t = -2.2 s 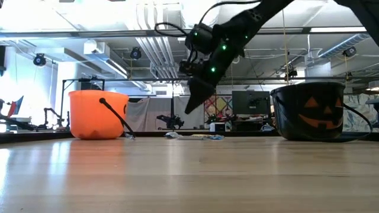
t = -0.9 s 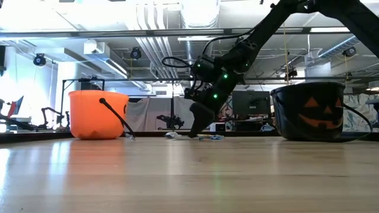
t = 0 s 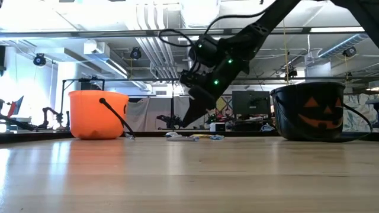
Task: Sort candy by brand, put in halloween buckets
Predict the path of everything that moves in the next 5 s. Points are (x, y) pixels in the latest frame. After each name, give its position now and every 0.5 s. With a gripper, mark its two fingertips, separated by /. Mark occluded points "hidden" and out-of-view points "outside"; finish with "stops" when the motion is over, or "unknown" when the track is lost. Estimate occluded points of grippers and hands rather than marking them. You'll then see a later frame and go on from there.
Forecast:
white Hershey's candy bar: (182, 139) (182, 139) (185, 139) (185, 144) (185, 144) (185, 144) (185, 144) (184, 142) (182, 141) (178, 130) (171, 116)
robot's left gripper: outside (96, 10)/(95, 9) (117, 26)/(117, 26) (127, 39)/(126, 38) (157, 77)/(155, 78) (160, 131)/(159, 134) (161, 138)/(160, 141) (160, 145)/(159, 148) (161, 144)/(161, 147) (160, 89)/(159, 89) (154, 80)/(150, 76)
robot's right gripper: (182, 127)/(182, 127) (184, 123)/(184, 123) (187, 139)/(187, 139) (189, 142)/(189, 142) (219, 109)/(220, 109) (214, 111)/(215, 113) (210, 132)/(221, 140) (188, 135)/(200, 149) (190, 139)/(195, 144) (192, 133)/(193, 134) (174, 103)/(174, 103)

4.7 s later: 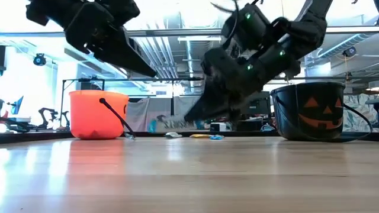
white Hershey's candy bar: (176, 124) (168, 111) (160, 99) (147, 90) (127, 87) (106, 84) hidden hidden hidden hidden hidden
robot's left gripper: (154, 75)/(152, 73) (155, 91)/(152, 89) (153, 97)/(151, 97) (146, 95)/(145, 95) (106, 58)/(106, 58) (91, 79)/(92, 79) (94, 95)/(94, 95) (93, 100)/(93, 100) (92, 99)/(93, 100) (99, 86)/(102, 88) (112, 57)/(115, 57)
robot's right gripper: (187, 122)/(187, 123) (166, 91)/(166, 91) (168, 85)/(168, 85) (163, 73)/(167, 73) (179, 64)/(186, 65) (173, 69)/(181, 69) (180, 80)/(189, 80) (182, 82)/(191, 82) (183, 84)/(192, 84) (185, 85)/(195, 86) (190, 99)/(200, 101)

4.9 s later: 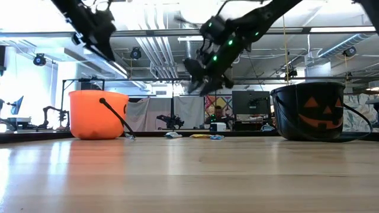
yellow wrapped candy: (201, 136) (201, 136) (201, 136) (202, 135) (230, 115) (259, 96) (282, 80) hidden hidden hidden hidden
robot's left gripper: (109, 62)/(113, 62) (112, 52)/(115, 51) (115, 53)/(118, 52) (118, 55)/(122, 54) (122, 59)/(125, 59) (124, 57)/(127, 56) (124, 57)/(127, 56) (125, 56)/(128, 55) (125, 56)/(128, 55) (128, 51)/(130, 48) (125, 49)/(126, 47)
robot's right gripper: (189, 92)/(198, 95) (192, 125)/(200, 124) (197, 138)/(203, 136) (202, 139)/(203, 139) (195, 101)/(195, 101) (261, 71)/(262, 71) (287, 80)/(288, 80) (300, 81)/(302, 81) (249, 74)/(257, 76) (208, 106)/(217, 105) (216, 128)/(227, 126)

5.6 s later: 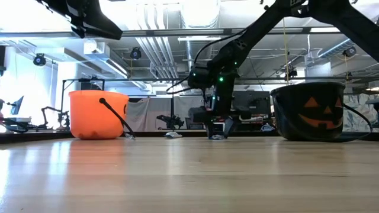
white Hershey's candy bar: (218, 137) (210, 138) (201, 136) (172, 88) (155, 74) (142, 57) (141, 57) (116, 72) (97, 85) hidden hidden
robot's left gripper: (120, 38)/(121, 34) (117, 31)/(117, 26) (117, 36)/(116, 31) (125, 55)/(123, 53) (130, 55)/(126, 50) (131, 57)/(128, 54) (129, 57)/(129, 57) (98, 57)/(98, 57) (89, 85)/(90, 85) (86, 88)/(87, 89) (92, 77)/(97, 78)
robot's right gripper: (211, 143)/(225, 141) (204, 144)/(214, 142) (200, 137)/(202, 136) (178, 88)/(178, 88) (162, 71)/(162, 71) (148, 53)/(148, 53) (148, 53)/(149, 53) (164, 52)/(170, 53) (174, 68)/(181, 68) (176, 72)/(182, 74) (166, 85)/(173, 88)

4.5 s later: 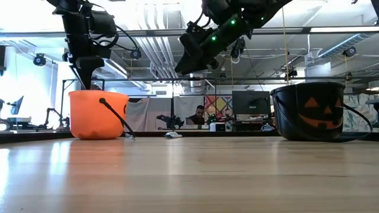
white Hershey's candy bar: (173, 135) (173, 135) (173, 135) (173, 135) (180, 136) (188, 137) (189, 137) (184, 122) (178, 79) (175, 42) (175, 34)
robot's left gripper: (86, 88)/(87, 89) (92, 77)/(97, 78) (101, 46)/(105, 45) (97, 50)/(102, 49) (98, 50)/(103, 49) (101, 48)/(105, 47) (104, 49)/(107, 47) (108, 49)/(109, 46) (117, 31)/(110, 27) (146, 25)/(140, 25) (160, 25)/(152, 28)
robot's right gripper: (176, 72)/(182, 74) (166, 85)/(173, 88) (167, 122)/(176, 123) (168, 132)/(176, 133) (186, 135)/(190, 136) (185, 124)/(194, 123) (190, 144)/(197, 142) (188, 130)/(191, 129) (187, 83)/(187, 83) (181, 41)/(181, 41) (182, 32)/(182, 32)

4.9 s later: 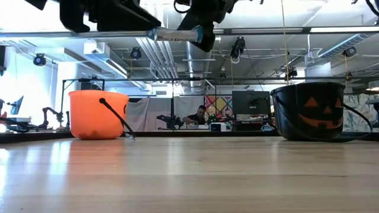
white Hershey's candy bar: (175, 34) (172, 35) (169, 36) (166, 33) (160, 35) (155, 41) hidden hidden hidden hidden hidden
robot's left gripper: (159, 26)/(151, 28) (153, 29)/(146, 33) (149, 31)/(141, 35) (153, 28)/(149, 32) (152, 29)/(152, 29) (126, 50)/(126, 50) (94, 84)/(96, 85) (115, 55)/(118, 51) outside (80, 5)/outside (86, 35)/(86, 28)
robot's right gripper: (181, 32)/(181, 33) (188, 42)/(188, 42) (175, 33)/(175, 33) (168, 25)/(168, 25) (164, 20)/(164, 20) (172, 45)/(175, 50) (171, 47)/(175, 54) (179, 47)/(179, 53) (238, 4)/(232, 14) outside outside

